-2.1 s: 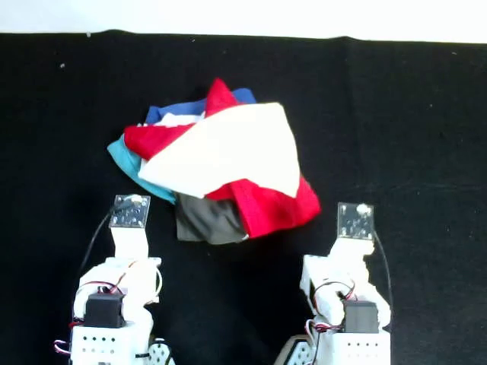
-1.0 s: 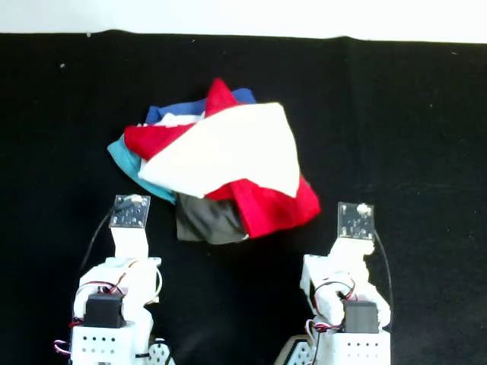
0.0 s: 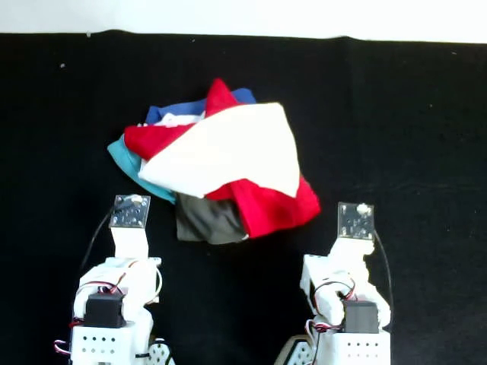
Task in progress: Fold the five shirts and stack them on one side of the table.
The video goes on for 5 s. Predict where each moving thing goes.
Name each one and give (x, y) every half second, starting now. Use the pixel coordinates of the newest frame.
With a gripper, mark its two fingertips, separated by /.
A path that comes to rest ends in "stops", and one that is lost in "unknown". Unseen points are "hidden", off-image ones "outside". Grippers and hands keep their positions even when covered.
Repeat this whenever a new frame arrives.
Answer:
red and white shirt: (231, 159) (231, 159) (231, 159) (231, 159) (231, 159) (231, 158) (220, 156) (47, 162) (32, 180) (17, 198) (2, 217)
left gripper: (137, 262)/(143, 262) (111, 234)/(127, 232) (68, 188)/(108, 169) (109, 177)/(153, 169) (169, 163)/(203, 174) (186, 154)/(218, 162) (193, 159)/(200, 161) outside outside outside (177, 166)/(219, 174)
right gripper: (335, 265)/(341, 265) (335, 265)/(341, 265) (335, 265)/(341, 265) (335, 265)/(341, 265) (335, 265)/(341, 265) (335, 265)/(341, 265) (335, 265)/(341, 265) (333, 211)/(340, 209) (348, 203)/(357, 202) (364, 196)/(373, 195) (380, 189)/(390, 189)

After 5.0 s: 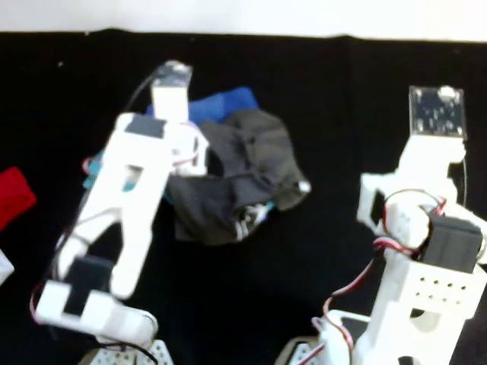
dark gray shirt: (232, 176) (211, 174) (164, 174) (82, 220) (68, 237) (68, 237) (68, 238) (65, 239) stops
turquoise shirt: (193, 176) (193, 176) (193, 176) (193, 176) (193, 176) (194, 177) (180, 179) (109, 182) (37, 186) (26, 189) (29, 191)
left gripper: (177, 166)/(219, 174) (141, 164)/(150, 165) (27, 149)/(35, 150) outside outside (66, 165)/(104, 166) (158, 186)/(183, 194) outside outside outside outside
right gripper: (380, 189)/(390, 189) (379, 193)/(388, 193) (379, 193)/(388, 193) (379, 193)/(388, 193) (379, 193)/(388, 193) (379, 193)/(388, 193) (379, 193)/(388, 193) (379, 193)/(388, 193) (379, 193)/(388, 193) (379, 193)/(388, 193) (362, 187)/(372, 187)

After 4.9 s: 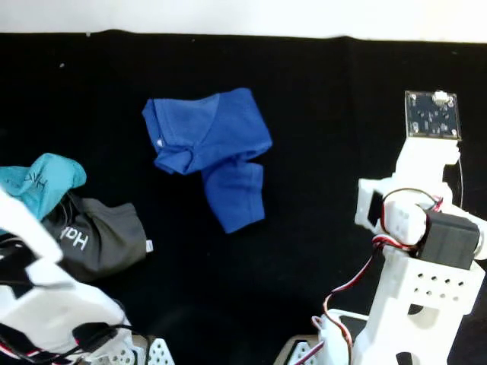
royal blue shirt: (215, 150) (215, 150) (215, 150) (215, 150) (213, 150) (208, 151) (208, 163) (210, 173) (216, 173) (224, 171) (232, 169)
left gripper: outside (50, 157)/(92, 157) (35, 219)/(75, 212) (42, 260)/(74, 251) (46, 261)/(78, 250) (53, 252)/(89, 240) (64, 239)/(101, 227) (78, 230)/(116, 221) (116, 213)/(153, 208) (161, 192)/(198, 192) (206, 172)/(243, 177)
right gripper: (379, 193)/(388, 193) (315, 172)/(328, 170) (209, 152)/(228, 144) (163, 153)/(186, 140) (175, 155)/(184, 149) (192, 120)/(200, 116) (196, 147)/(204, 143) (236, 151)/(245, 149) (269, 142)/(278, 140) (293, 133)/(301, 132) (317, 124)/(325, 124)

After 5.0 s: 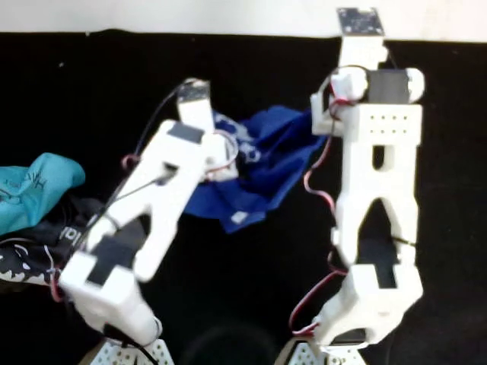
royal blue shirt: (232, 169) (234, 172) (237, 167) (244, 140) (255, 165) (246, 195) (238, 196) (236, 197) (236, 197) (236, 197) (234, 187)
left gripper: (209, 170)/(246, 176) (212, 169)/(233, 172) (200, 159)/(207, 160) (139, 133)/(147, 133) (136, 170)/(144, 169) (137, 207)/(145, 207) (114, 206)/(122, 205) (107, 203)/(115, 202) (107, 203)/(115, 202) (107, 203)/(115, 202) (100, 186)/(108, 185)
right gripper: (319, 123)/(326, 123) (319, 126)/(327, 126) (325, 113)/(333, 113) (346, 57)/(354, 57) (341, 108)/(350, 108) (331, 182)/(346, 182) (304, 195)/(328, 191) (308, 220)/(328, 216) (307, 212)/(322, 209) (307, 204)/(316, 202) (320, 174)/(329, 173)

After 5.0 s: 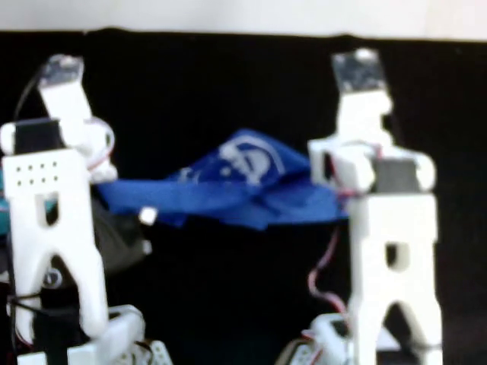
royal blue shirt: (234, 187) (259, 142) (266, 141) (269, 150) (272, 159) (274, 158) (273, 144) (272, 129) (271, 118) (275, 153) (277, 167)
left gripper: (100, 186)/(108, 185) (77, 131)/(84, 128) (17, 107)/(26, 103) (22, 114)/(30, 110) (26, 121)/(35, 116) (40, 116)/(49, 112) (71, 95)/(79, 91) (101, 74)/(109, 71) (125, 56)/(132, 54) (141, 113)/(148, 112) (146, 151)/(154, 151)
right gripper: (320, 174)/(329, 173) (404, 62)/(415, 62) (480, 37)/(485, 36) outside outside outside outside outside (411, 4)/(419, 5) (381, 82)/(390, 84) (372, 139)/(380, 141)

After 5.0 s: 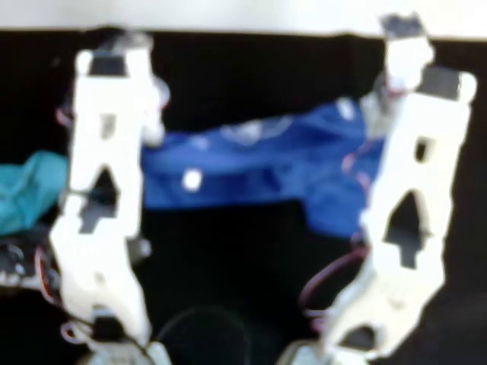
royal blue shirt: (277, 167) (276, 167) (276, 167) (274, 166) (271, 164) (266, 162) stops
left gripper: (146, 151)/(154, 151) (151, 161)/(158, 162) (153, 170)/(172, 172) (155, 150)/(179, 153) (145, 140)/(168, 137) (132, 135)/(154, 124) (137, 137)/(152, 129) (138, 135)/(150, 127) (133, 127)/(147, 116) (132, 128)/(147, 116) (135, 132)/(144, 128)
right gripper: (372, 139)/(380, 141) (371, 165)/(379, 166) (360, 173)/(378, 176) (358, 153)/(379, 156) (348, 151)/(370, 153) (335, 155)/(358, 156) (335, 157)/(358, 158) (335, 159)/(358, 160) (334, 161)/(356, 162) (334, 165)/(352, 165) (333, 167)/(345, 167)

